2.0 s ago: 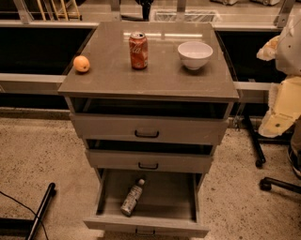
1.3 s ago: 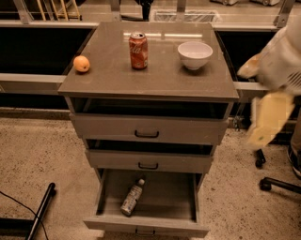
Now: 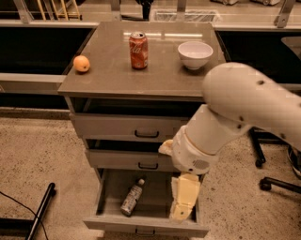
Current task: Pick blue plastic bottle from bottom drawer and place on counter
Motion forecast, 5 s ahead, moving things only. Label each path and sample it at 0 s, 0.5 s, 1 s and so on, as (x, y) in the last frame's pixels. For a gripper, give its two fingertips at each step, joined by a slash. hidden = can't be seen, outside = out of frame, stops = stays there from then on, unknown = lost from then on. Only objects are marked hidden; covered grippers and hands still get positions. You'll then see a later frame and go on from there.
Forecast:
robot gripper: (159, 150)/(176, 219) (163, 161)/(177, 227) (164, 163)/(173, 226) (162, 174)/(172, 236) (160, 180)/(172, 238) (154, 174)/(166, 231) (141, 176)/(151, 225) (137, 176)/(147, 223) (132, 177)/(142, 222) (129, 176)/(138, 219) (127, 175)/(134, 217)

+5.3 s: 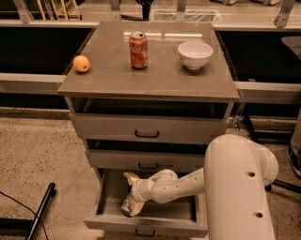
robot gripper: (125, 174)/(132, 215) (126, 179)/(135, 218) (125, 181)/(137, 218) (123, 182)/(139, 217) (116, 185)/(141, 215) (114, 188)/(141, 215) (112, 189)/(140, 216) (108, 192)/(138, 213) (108, 195)/(139, 211) (110, 196)/(140, 213) (112, 197)/(141, 214)

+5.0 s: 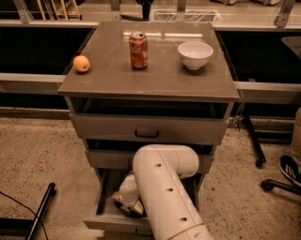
clear plastic bottle with blue label: (133, 197) (132, 197) (132, 197) (132, 195) (131, 195) (132, 194) (135, 192) (134, 192) (131, 194) (129, 192) (128, 186)
robot gripper: (112, 197)/(141, 214) (115, 200)/(137, 212) (119, 203)/(132, 210) (120, 202)/(133, 210) (119, 202)/(132, 210) (120, 201)/(132, 209) (123, 199)/(134, 208) (122, 200)/(133, 208) (120, 203)/(130, 210) (118, 207)/(126, 211) (118, 206)/(124, 208)

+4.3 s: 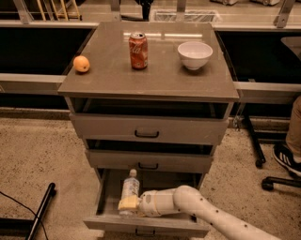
clear plastic bottle with blue label: (130, 195) (128, 188) (127, 182) (125, 153) (123, 143) (120, 133) (116, 106) (119, 82) (132, 64) (142, 54) (151, 59)
robot gripper: (119, 207)/(127, 212) (118, 206)/(125, 209) (117, 206)/(123, 206) (109, 178)/(116, 180) (105, 169)/(112, 171) (102, 159)/(109, 161) (98, 130)/(105, 132) (101, 102)/(114, 107) (114, 82)/(135, 90) (125, 70)/(152, 80) (135, 73)/(161, 81)

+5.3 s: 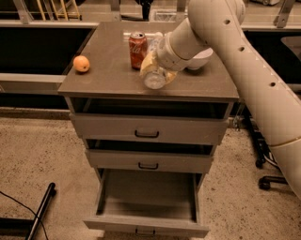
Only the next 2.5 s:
clear plastic bottle with blue label: (156, 62) (157, 64) (154, 65) (149, 68) (144, 71) (140, 73)
red Coca-Cola can: (138, 51) (138, 51) (138, 51) (135, 50) (131, 49) (128, 48)
robot gripper: (141, 74)/(167, 82) (142, 76)/(168, 83) (140, 77)/(164, 83) (134, 75)/(168, 84) (128, 72)/(172, 85) (124, 70)/(175, 86)

